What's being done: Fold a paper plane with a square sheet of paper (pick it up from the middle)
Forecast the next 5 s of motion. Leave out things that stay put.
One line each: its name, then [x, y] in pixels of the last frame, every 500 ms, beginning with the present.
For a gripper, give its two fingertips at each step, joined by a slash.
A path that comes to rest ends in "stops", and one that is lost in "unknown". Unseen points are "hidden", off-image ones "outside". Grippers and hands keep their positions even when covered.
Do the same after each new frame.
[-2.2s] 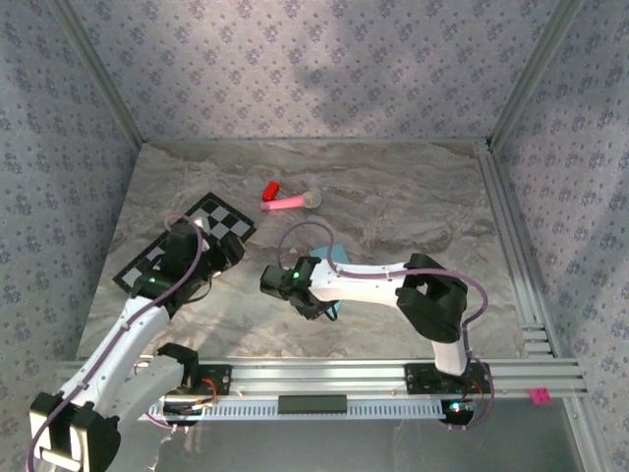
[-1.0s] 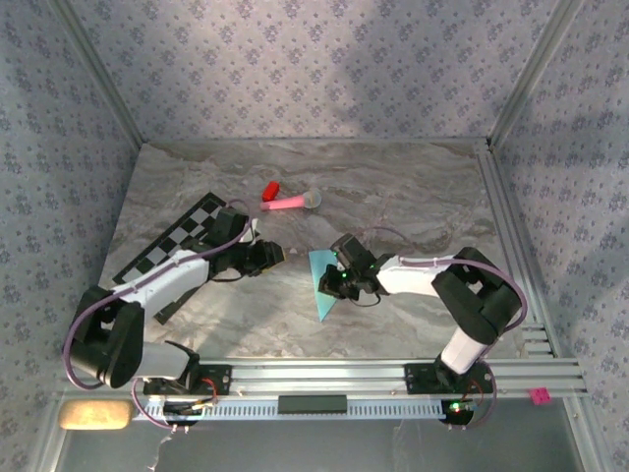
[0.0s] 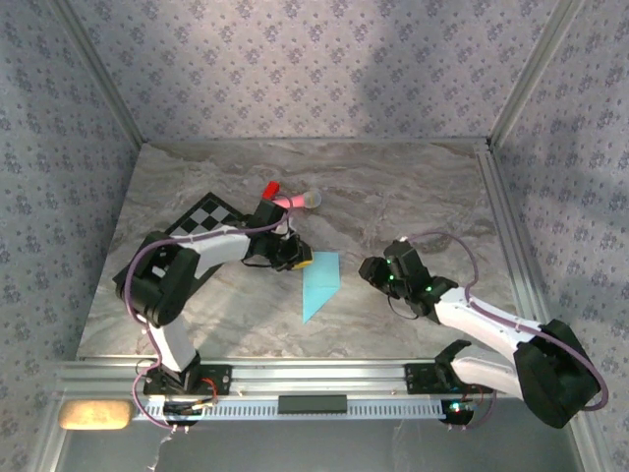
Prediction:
robot's left gripper: [308, 263]/[312, 260] [307, 269]/[309, 267] [305, 270]/[307, 268] [305, 269]/[307, 268] [305, 269]/[307, 268] [305, 269]/[307, 268] [305, 269]/[307, 268] [302, 262]/[306, 260] [311, 272]/[315, 270] [310, 278]/[312, 277] [311, 277]/[312, 277]
robot's right gripper: [363, 268]/[373, 274] [341, 271]/[352, 276] [334, 271]/[344, 277] [331, 275]/[340, 281] [326, 272]/[333, 276] [323, 273]/[331, 278] [324, 271]/[330, 275] [330, 274]/[330, 274] [337, 274]/[337, 274] [334, 270]/[337, 273] [333, 264]/[338, 268]

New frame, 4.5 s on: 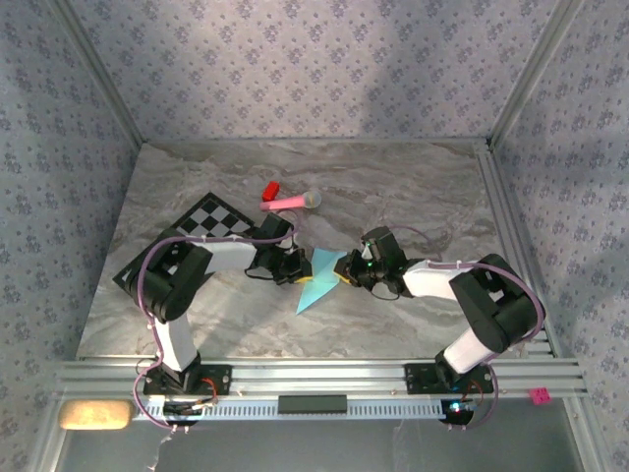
robot's left gripper: [310, 278]/[312, 277] [311, 277]/[312, 277] [310, 277]/[312, 276] [300, 270]/[311, 267] [308, 287]/[321, 295] [310, 293]/[320, 301] [309, 292]/[316, 297] [311, 294]/[314, 296] [317, 297]/[318, 297] [320, 292]/[322, 293] [323, 292]/[327, 293]
robot's right gripper: [334, 270]/[337, 273] [333, 264]/[338, 268] [335, 266]/[338, 268] [339, 266]/[339, 266] [336, 263]/[337, 263] [337, 264]/[337, 264] [337, 264]/[337, 265] [338, 265]/[338, 265] [340, 265]/[346, 271] [354, 268]/[368, 277] [356, 277]/[365, 282]

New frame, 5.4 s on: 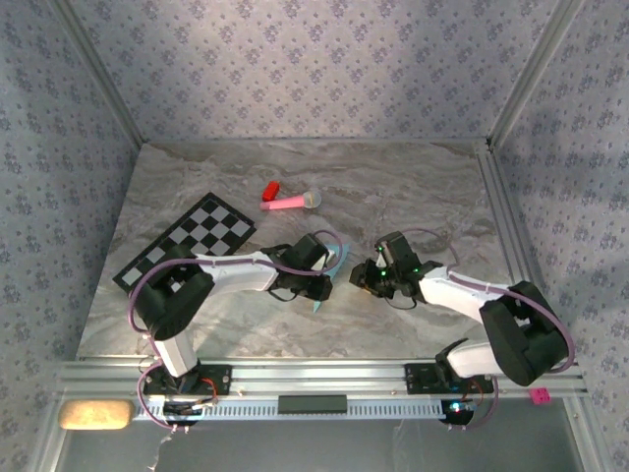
robot's right gripper: [351, 280]/[359, 285] [348, 282]/[355, 286] [340, 273]/[342, 274] [336, 274]/[339, 275] [337, 269]/[340, 270] [338, 269]/[340, 270] [337, 269]/[339, 270] [336, 268]/[338, 270] stops

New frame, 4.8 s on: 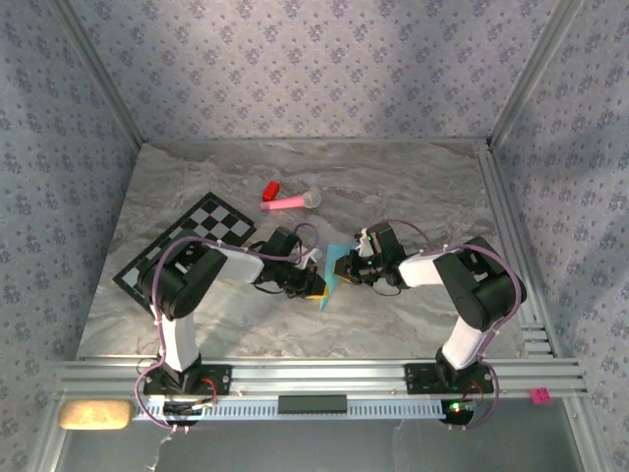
robot's left gripper: [327, 296]/[328, 296] [325, 299]/[327, 299] [323, 301]/[324, 301] [320, 304]/[321, 304] [319, 306]/[320, 306] [318, 307]/[319, 307] [315, 302]/[317, 302] [334, 294]/[335, 294] [329, 299]/[329, 299] [326, 302]/[327, 302] [319, 309]/[320, 309]

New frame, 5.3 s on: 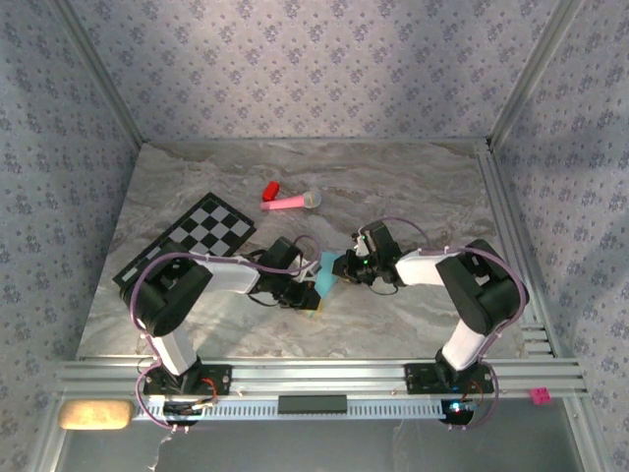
robot's left gripper: [320, 309]/[320, 309] [319, 309]/[320, 309] [319, 309]/[320, 309] [313, 313]/[314, 313] [302, 322]/[303, 322] [318, 291]/[318, 291] stops
robot's right gripper: [332, 271]/[335, 273] [321, 282]/[323, 282] [321, 287]/[323, 288] [321, 286]/[321, 286] [320, 285]/[321, 285] [320, 283]/[321, 283] [321, 280]/[322, 281] [331, 266]/[331, 267] [325, 272]/[326, 272] [328, 266]/[329, 266] [344, 248]/[345, 248]

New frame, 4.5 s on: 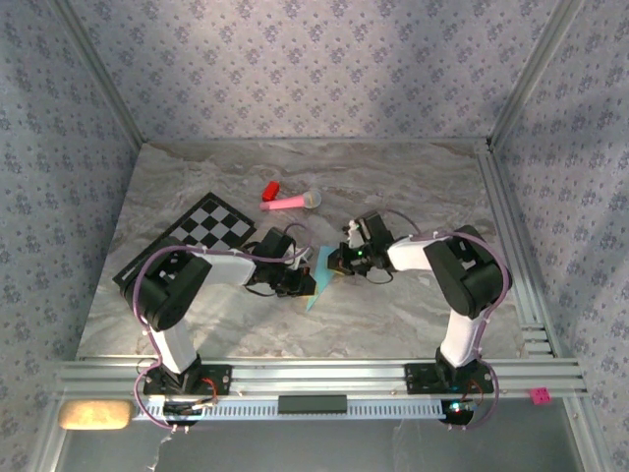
robot's left gripper: [315, 295]/[315, 295] [314, 295]/[315, 295] [314, 295]/[315, 295] [312, 295]/[313, 295] [310, 297]/[310, 297] [308, 294]/[314, 294] [300, 290]/[305, 289] [306, 296]/[311, 295] [308, 297]/[313, 296] [316, 293]/[319, 292] [319, 293]/[322, 291]
robot's right gripper: [328, 266]/[329, 267] [344, 248]/[345, 248] [343, 234]/[345, 235] [329, 261]/[330, 262] [340, 259]/[341, 260] [340, 253]/[346, 255] [334, 270]/[341, 272] [334, 275]/[340, 277] [333, 282]/[340, 284] [331, 289]/[335, 290] [331, 289]/[335, 290]

